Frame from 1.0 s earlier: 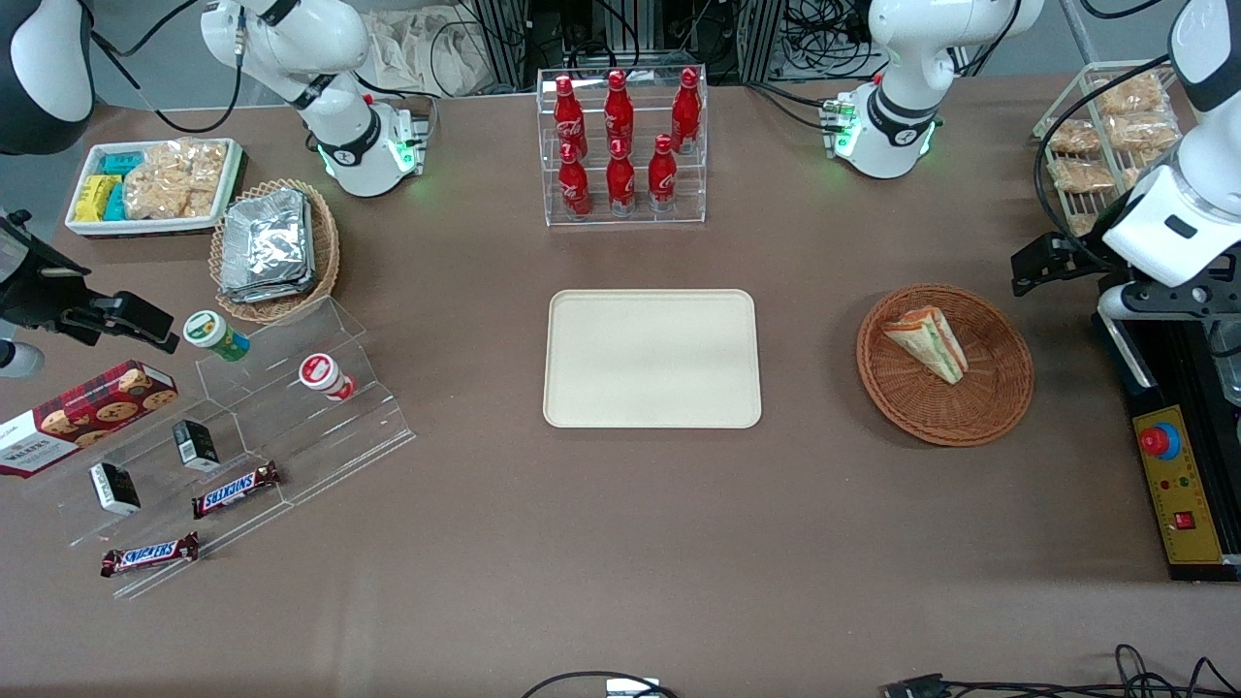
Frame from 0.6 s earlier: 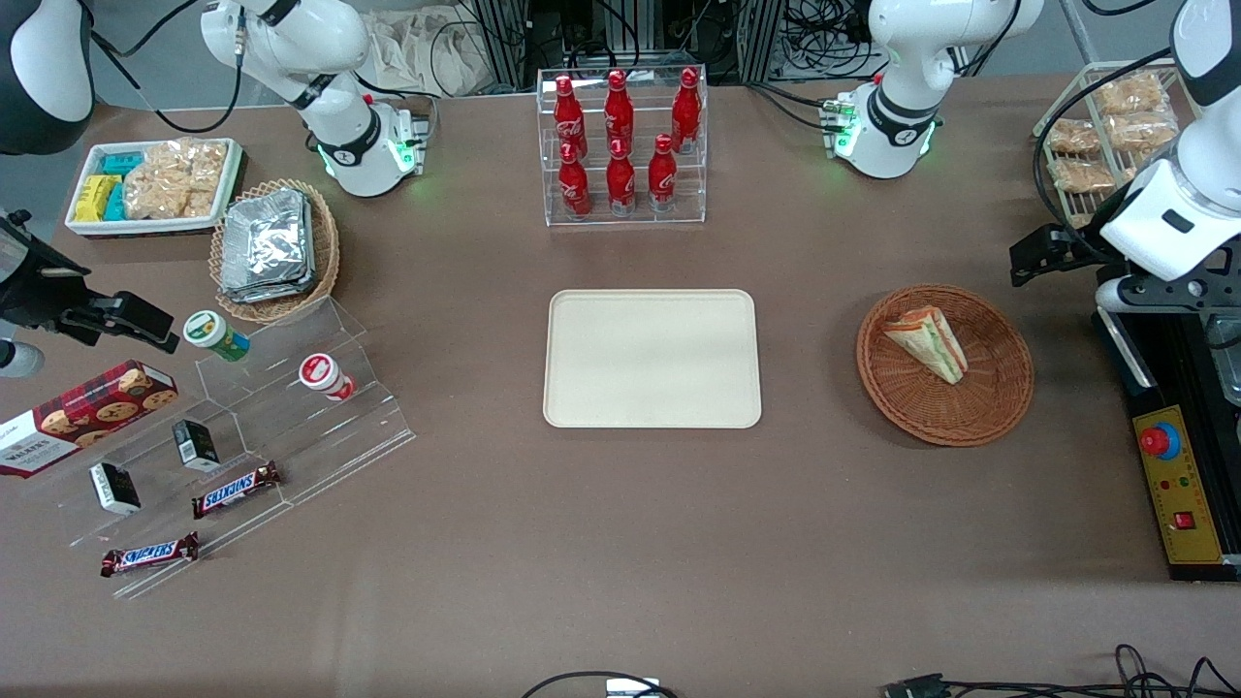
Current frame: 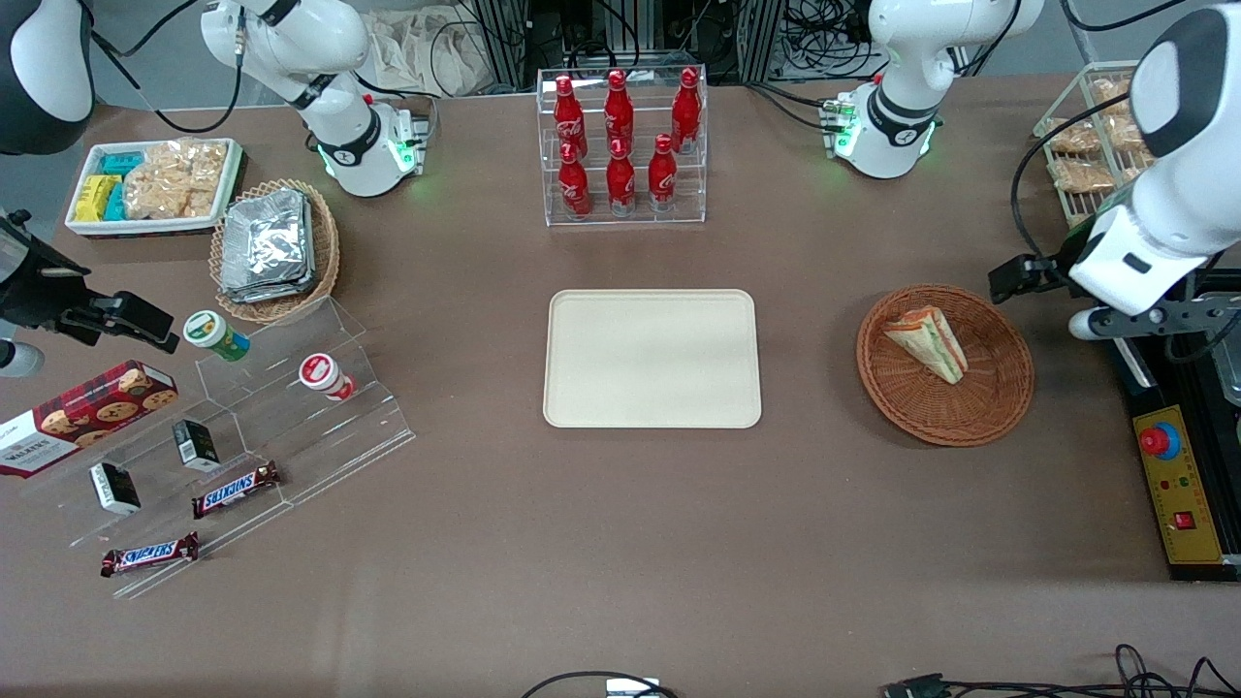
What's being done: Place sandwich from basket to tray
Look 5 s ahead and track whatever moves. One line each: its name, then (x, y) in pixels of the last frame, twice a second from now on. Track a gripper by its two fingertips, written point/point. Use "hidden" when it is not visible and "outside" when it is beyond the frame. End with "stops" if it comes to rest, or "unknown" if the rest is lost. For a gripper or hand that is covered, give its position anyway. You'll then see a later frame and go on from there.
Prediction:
wrapped triangular sandwich: (931, 343) (931, 343) (931, 343) (931, 343) (931, 344) (931, 345) (931, 347) (921, 346) (911, 345) (900, 343) (795, 338)
right gripper: (1088, 337)/(1152, 332) (1021, 346)/(1073, 330) (978, 347)/(1019, 333) (956, 351)/(992, 336) (943, 353)/(974, 338) (937, 353)/(963, 339) (931, 353)/(952, 339) (917, 343)/(941, 335) (903, 333)/(931, 330) (889, 322)/(920, 326) (780, 317)/(811, 321)

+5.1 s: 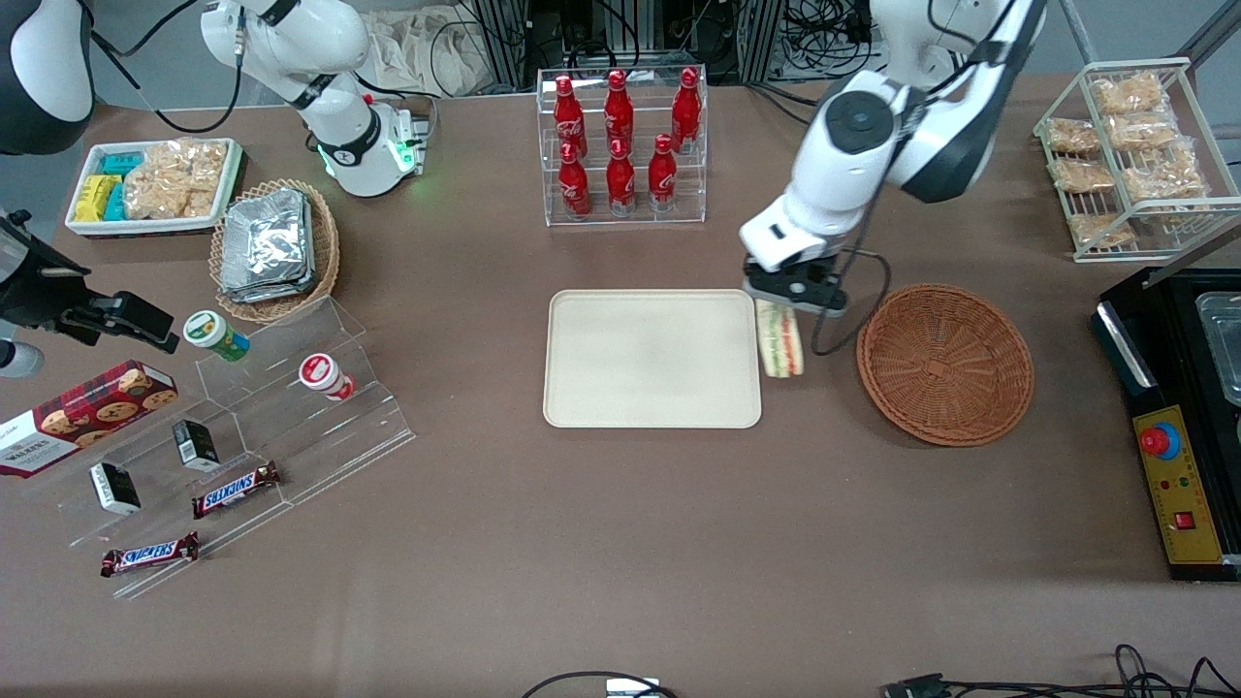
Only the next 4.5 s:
wrapped triangular sandwich: (778, 337) (730, 349) (714, 347) stops
right gripper: (762, 316)/(793, 320) (717, 345)/(742, 349) (702, 349)/(725, 351) (702, 351)/(727, 353) (700, 351)/(729, 353) (701, 361)/(744, 365) (760, 390)/(811, 391) (870, 414)/(929, 410) (1007, 408)/(1073, 404) (1094, 390)/(1160, 388)

